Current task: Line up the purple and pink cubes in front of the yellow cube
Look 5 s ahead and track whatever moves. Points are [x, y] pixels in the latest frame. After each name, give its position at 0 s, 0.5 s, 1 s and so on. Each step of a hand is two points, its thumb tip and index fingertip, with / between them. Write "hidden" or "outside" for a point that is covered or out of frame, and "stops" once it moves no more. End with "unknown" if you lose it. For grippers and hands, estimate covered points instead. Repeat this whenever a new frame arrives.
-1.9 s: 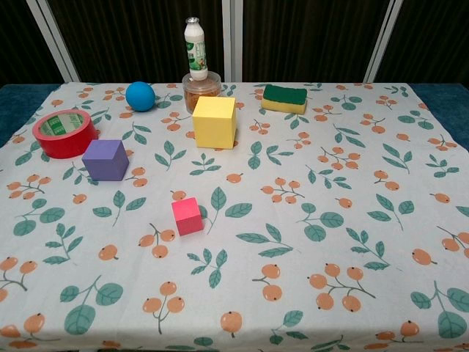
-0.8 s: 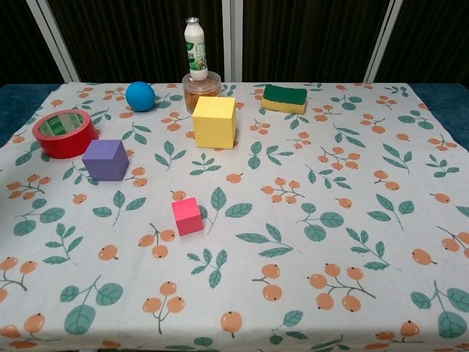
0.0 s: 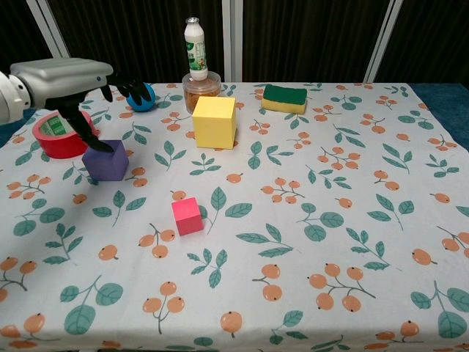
purple cube: [106, 160] [106, 160] [106, 158] [107, 154] [121, 134] [179, 137] [213, 143] [221, 150] [222, 156] stops
five-fingered robot hand: [112, 150]/[140, 103] [107, 174]/[130, 130] [111, 168]/[122, 138] [104, 167]/[116, 134] [117, 148]/[129, 115] [170, 149]/[193, 121] [201, 152]/[229, 128] [210, 156]/[243, 132] [219, 154]/[278, 117] [245, 156]/[307, 105] [237, 161]/[302, 113]

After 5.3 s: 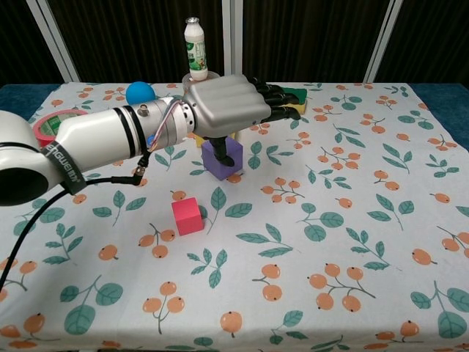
purple cube: [222, 156] [215, 152] [212, 150] [212, 145] stops
pink cube: [188, 216] [188, 216] [188, 216] [188, 216] [188, 216] [188, 216] [188, 216] [188, 216] [188, 206] [196, 180] [206, 165]
five-fingered robot hand: [233, 164]/[299, 118] [215, 161]/[280, 116] [209, 161]/[274, 117] [208, 155]/[271, 111] [207, 156]/[270, 110] [192, 160]/[255, 116] [159, 208]/[214, 183] [166, 219]/[207, 203] [173, 210]/[200, 200] [183, 183]/[209, 175] [195, 166]/[219, 161]

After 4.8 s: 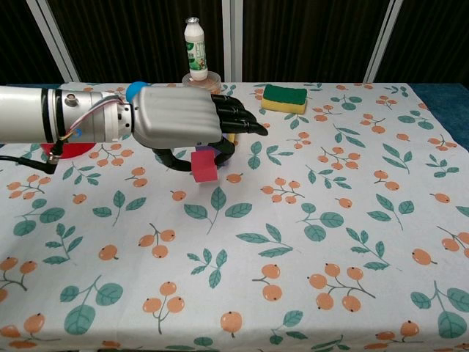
five-fingered robot hand: [192, 167]/[217, 162] [198, 165]/[221, 161] [202, 164]/[224, 160] [201, 166]/[227, 161] [213, 155]/[259, 129] [226, 173]/[292, 124] [219, 177]/[286, 132] [210, 176]/[276, 135] [205, 174]/[272, 134] [206, 172]/[272, 130] [189, 160]/[247, 106]

